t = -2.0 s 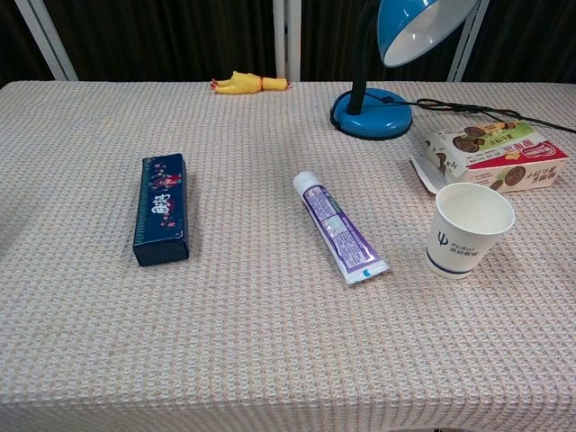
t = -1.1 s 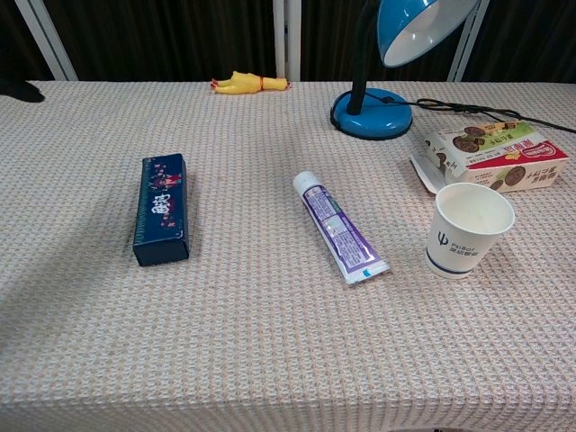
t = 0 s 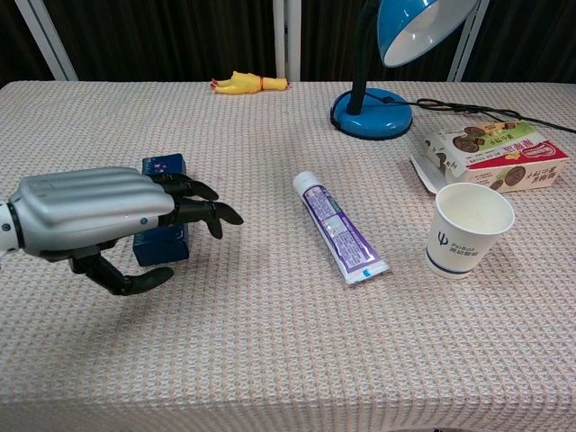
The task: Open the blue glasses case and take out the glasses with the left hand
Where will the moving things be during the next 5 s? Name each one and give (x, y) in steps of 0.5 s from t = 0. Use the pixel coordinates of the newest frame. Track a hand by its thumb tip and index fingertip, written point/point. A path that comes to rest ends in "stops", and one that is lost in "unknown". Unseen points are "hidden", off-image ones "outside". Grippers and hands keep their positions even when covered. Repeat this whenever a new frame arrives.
blue glasses case: (162, 209) (155, 208) (137, 200) (132, 190) stops
left robot hand: (172, 272)/(242, 221) (148, 258)/(213, 213) (100, 241)/(164, 195) (75, 222)/(136, 171) (70, 211)/(129, 160) (77, 185)/(127, 112) (111, 194)/(146, 128) (123, 183)/(151, 131) (121, 189)/(150, 139) (121, 188)/(149, 141) (123, 184)/(147, 142)

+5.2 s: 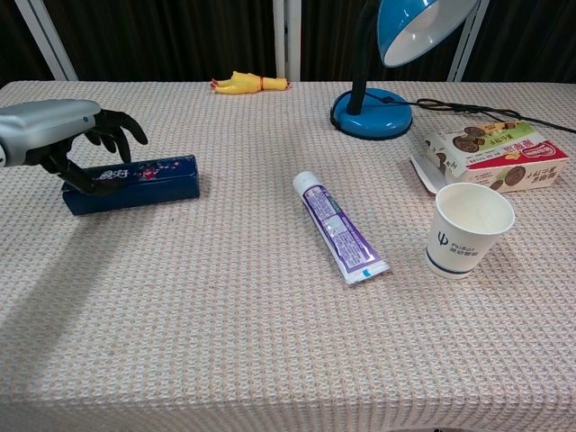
blue glasses case: (131, 185) (134, 184) (134, 184) (130, 177) (129, 170) (130, 172) (130, 174) (126, 184) (119, 200) (116, 205) (116, 205)
left robot hand: (123, 183)/(147, 142) (127, 177)/(145, 145) (126, 169)/(141, 144) (112, 144)/(125, 108) (102, 112)/(113, 53) (91, 136)/(115, 74) (62, 189)/(104, 132) (63, 221)/(111, 163) (92, 226)/(145, 164) (153, 189)/(202, 130) (185, 176)/(227, 129)

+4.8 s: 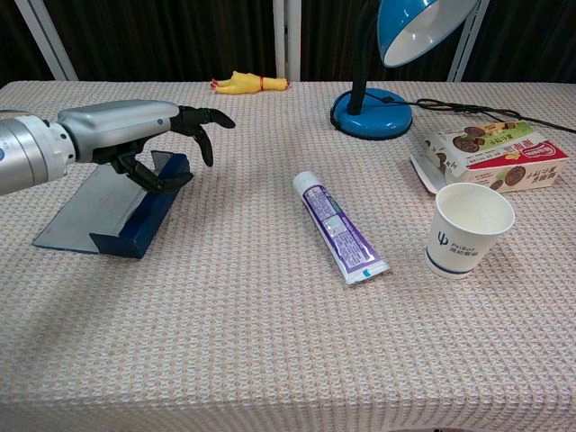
blue glasses case: (116, 205) (115, 205) (97, 213) (72, 229) (61, 249) (49, 269) stops
thin-framed glasses: hidden hidden (127, 204) (101, 207) (68, 218) (48, 238) stops
left robot hand: (193, 175)/(235, 125) (174, 178)/(215, 135) (148, 166)/(188, 129) (109, 166)/(148, 133) (59, 178)/(103, 148) (25, 204)/(81, 176) (47, 207)/(96, 161) (50, 220)/(94, 173) (52, 235)/(90, 187) (62, 228)/(96, 185) (62, 226)/(97, 188)

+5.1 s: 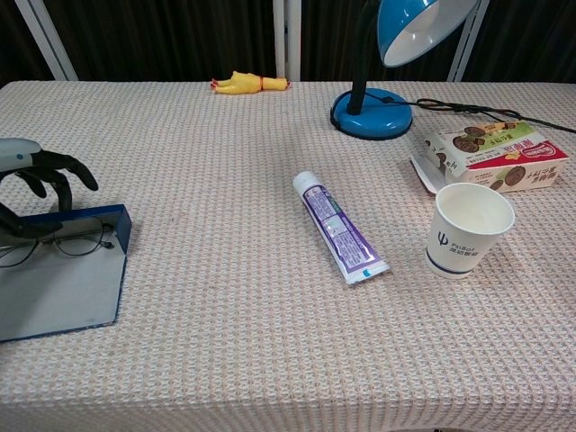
blue glasses case: (49, 272) (49, 272) (54, 271) (64, 265) (82, 245) (89, 230) (95, 221) (105, 215) (114, 213) (118, 221) (118, 221)
thin-framed glasses: (46, 240) (46, 240) (47, 240) (52, 236) (66, 219) (77, 208) (91, 218) (112, 250) (121, 247) stops
left robot hand: (62, 226)/(96, 189) (63, 230)/(97, 193) (65, 226)/(97, 191) (70, 216)/(99, 183) (82, 197)/(112, 159) (93, 187)/(126, 145) (103, 180)/(139, 139) (114, 175)/(153, 133) (125, 172)/(167, 125) (121, 183)/(157, 85) (88, 215)/(126, 132)

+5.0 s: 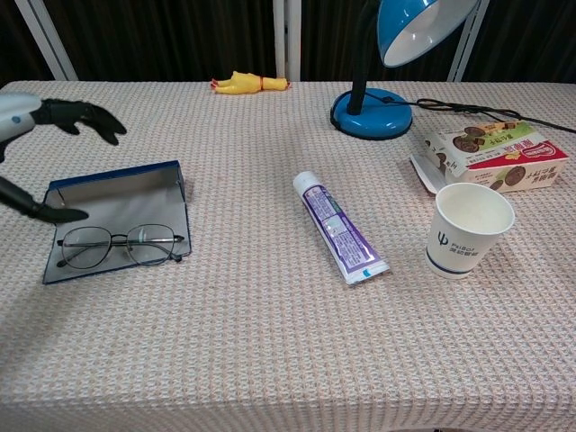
blue glasses case: (118, 221) (118, 221) (118, 221) (118, 222) (115, 224) (105, 233) stops
thin-framed glasses: (120, 246) (120, 246) (120, 246) (120, 245) (114, 248) (91, 255) (88, 244) (116, 265) (182, 294) (241, 294) (266, 288)
left robot hand: (88, 215)/(126, 132) (88, 263)/(129, 184) (109, 267)/(144, 198) (117, 262)/(149, 204) (117, 264)/(144, 223) (119, 259)/(141, 227) (122, 243)/(141, 214) (155, 267)/(175, 239) (221, 301)/(242, 273) (278, 299)/(298, 274) (289, 295)/(336, 230)

